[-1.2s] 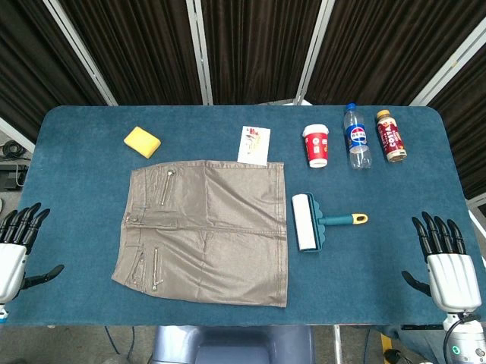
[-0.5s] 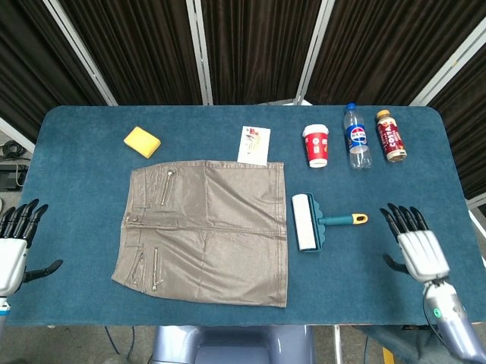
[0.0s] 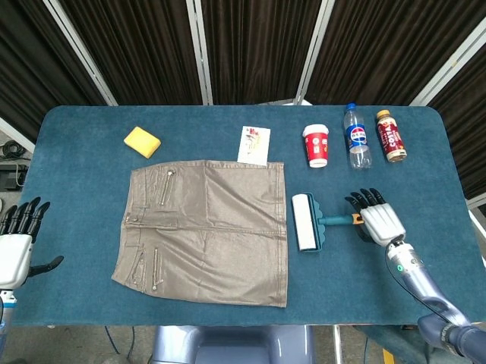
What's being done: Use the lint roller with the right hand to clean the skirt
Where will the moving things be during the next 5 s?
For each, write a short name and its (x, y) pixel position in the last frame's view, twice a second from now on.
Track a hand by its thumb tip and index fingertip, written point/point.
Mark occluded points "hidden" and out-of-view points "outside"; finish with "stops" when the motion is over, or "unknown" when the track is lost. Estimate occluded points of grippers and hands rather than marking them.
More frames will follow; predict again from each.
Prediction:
teal lint roller with white roll: (322, 221) (322, 221) (321, 219) (309, 217) (271, 227) (240, 242) (229, 246) (265, 217) (252, 230) (223, 251) (250, 231)
right robot hand: (358, 228)/(345, 198) (343, 226)/(330, 204) (338, 225)/(327, 207) (329, 221)/(317, 205) (290, 225)/(277, 213) (255, 237)/(243, 227) (241, 240)/(230, 232) (277, 215)/(266, 204) (263, 228)/(252, 217) (233, 247)/(222, 237) (260, 228)/(249, 218)

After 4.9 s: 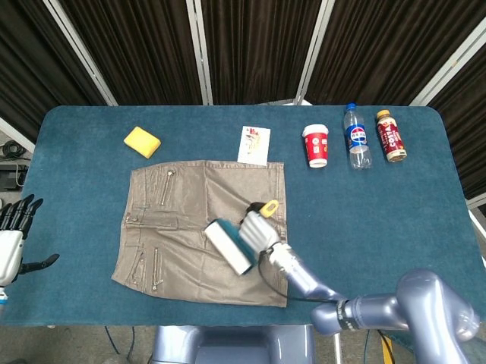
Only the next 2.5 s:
teal lint roller with white roll: (241, 236) (283, 212) (245, 237) (220, 255) (276, 216) (323, 211)
left robot hand: (58, 255)/(43, 199) (63, 256)/(49, 199) (62, 255)/(47, 199) (60, 256)/(45, 200) (63, 256)/(49, 202) (67, 259)/(54, 203)
right robot hand: (252, 233)/(241, 223) (293, 210)/(283, 200) (256, 234)/(245, 224) (230, 251)/(219, 241) (287, 214)/(277, 202) (338, 210)/(329, 199)

